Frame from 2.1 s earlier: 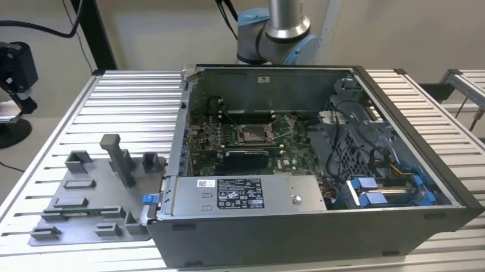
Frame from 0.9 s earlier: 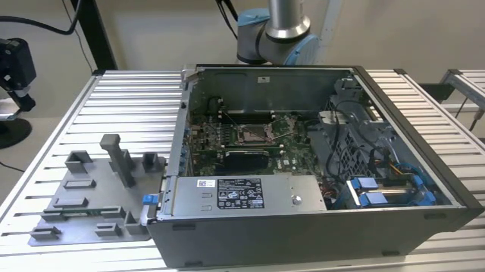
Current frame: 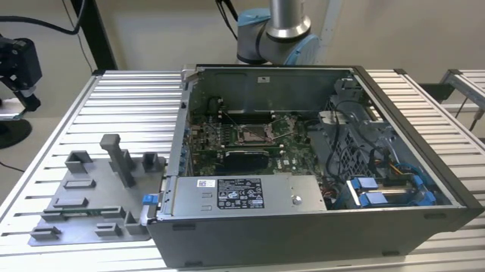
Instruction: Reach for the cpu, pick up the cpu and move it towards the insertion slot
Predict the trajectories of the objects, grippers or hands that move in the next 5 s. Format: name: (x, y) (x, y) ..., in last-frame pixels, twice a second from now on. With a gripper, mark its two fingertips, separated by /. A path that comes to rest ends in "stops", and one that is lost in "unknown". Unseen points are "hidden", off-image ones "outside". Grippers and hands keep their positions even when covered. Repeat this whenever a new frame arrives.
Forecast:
square silver CPU: (10, 109) (17, 109) (25, 108) (32, 108) (38, 108) (46, 107) (51, 107) (53, 107) (54, 107) (57, 107) (62, 107)
gripper: (17, 109)/(17, 109) (24, 109)/(24, 109) (31, 109)/(31, 109) (39, 109)/(39, 109) (47, 109)/(47, 109) (55, 109)/(55, 109) (61, 109)/(61, 109) (64, 109)/(64, 109) (64, 109)/(64, 109) (66, 109)/(66, 109) (72, 109)/(72, 109)

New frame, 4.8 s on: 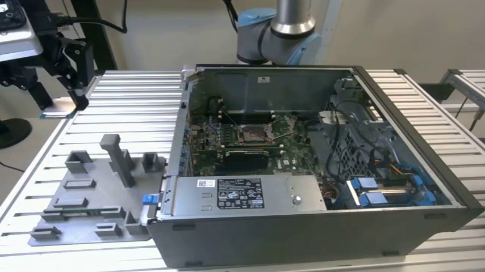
square silver CPU: (60, 107) (64, 107) (69, 107) (74, 107) (79, 107) (85, 107) (90, 107) (95, 107) (99, 107) (104, 107) (108, 107)
gripper: (69, 109)/(69, 109) (75, 109)/(75, 109) (79, 109)/(79, 109) (84, 109)/(84, 109) (89, 109)/(89, 109) (95, 109)/(95, 109) (100, 109)/(100, 109) (105, 109)/(105, 109) (109, 109)/(109, 109) (114, 109)/(114, 109) (118, 109)/(118, 109)

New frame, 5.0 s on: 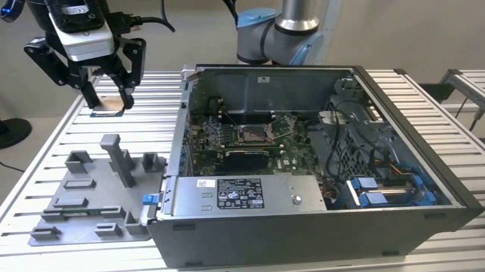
square silver CPU: (108, 107) (112, 106) (116, 106) (120, 106) (123, 106) (126, 106) (129, 106) (132, 106) (136, 105) (142, 105) (149, 105)
gripper: (118, 109)/(118, 109) (122, 109)/(122, 109) (126, 109)/(126, 109) (129, 109)/(129, 109) (132, 109)/(132, 109) (135, 109)/(135, 109) (138, 109)/(138, 109) (141, 109)/(141, 109) (145, 109)/(145, 109) (149, 109)/(149, 109) (157, 109)/(157, 109)

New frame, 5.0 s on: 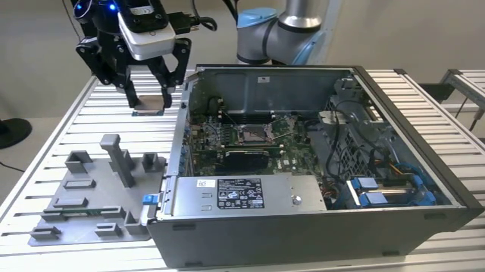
square silver CPU: (149, 105) (160, 105) (173, 104) (190, 102) (203, 100) (214, 98) (225, 96) (234, 93) (240, 89) (244, 86) (247, 83)
gripper: (157, 109)/(157, 109) (169, 109)/(169, 109) (182, 109)/(182, 109) (197, 108)/(197, 108) (209, 105)/(209, 105) (219, 102)/(219, 102) (228, 100)/(228, 100) (239, 96)/(239, 96) (243, 93)/(243, 93) (247, 90)/(247, 90) (250, 86)/(250, 86)

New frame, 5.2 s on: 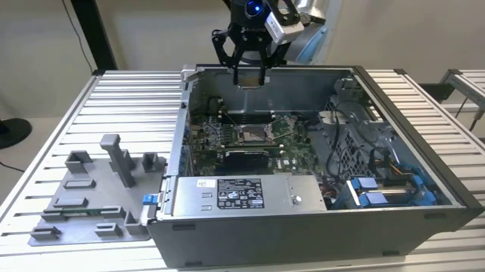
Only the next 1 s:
square silver CPU: (249, 82) (255, 78) (258, 76)

